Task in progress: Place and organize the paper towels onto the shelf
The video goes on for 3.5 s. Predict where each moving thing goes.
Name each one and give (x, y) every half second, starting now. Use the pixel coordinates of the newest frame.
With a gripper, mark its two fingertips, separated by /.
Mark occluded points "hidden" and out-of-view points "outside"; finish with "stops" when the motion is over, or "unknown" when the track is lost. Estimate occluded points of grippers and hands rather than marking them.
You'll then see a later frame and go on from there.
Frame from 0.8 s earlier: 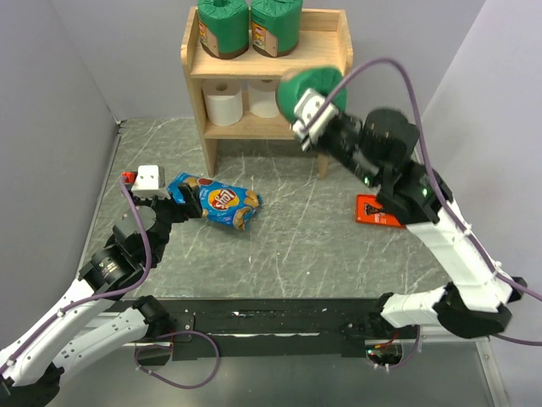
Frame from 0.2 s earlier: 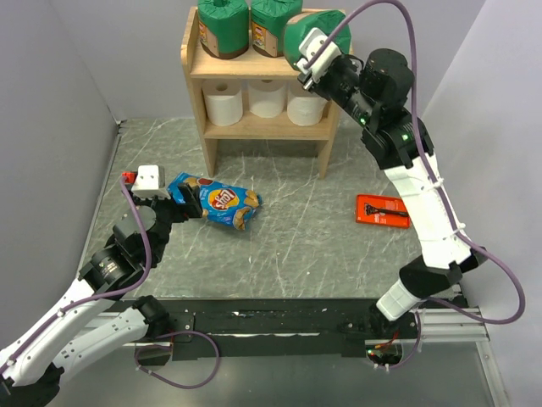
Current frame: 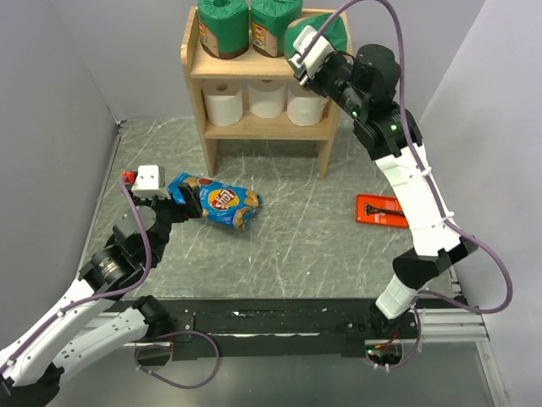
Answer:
green wrapped paper towel roll: (316, 39) (322, 33) (327, 28) (322, 31) stops
robot's left gripper: (163, 187)/(197, 185) (163, 187)/(197, 185) (163, 187)/(197, 185) (164, 187)/(198, 185) (172, 186)/(206, 188) (192, 188)/(222, 198) (200, 189)/(228, 203) (201, 189)/(229, 204)
robot's right gripper: (302, 63)/(313, 49) (309, 57)/(321, 44) (303, 52)/(330, 24) (305, 47)/(334, 19) (291, 130)/(325, 105) (314, 196)/(345, 191) (320, 213)/(348, 210) (321, 211)/(349, 207)

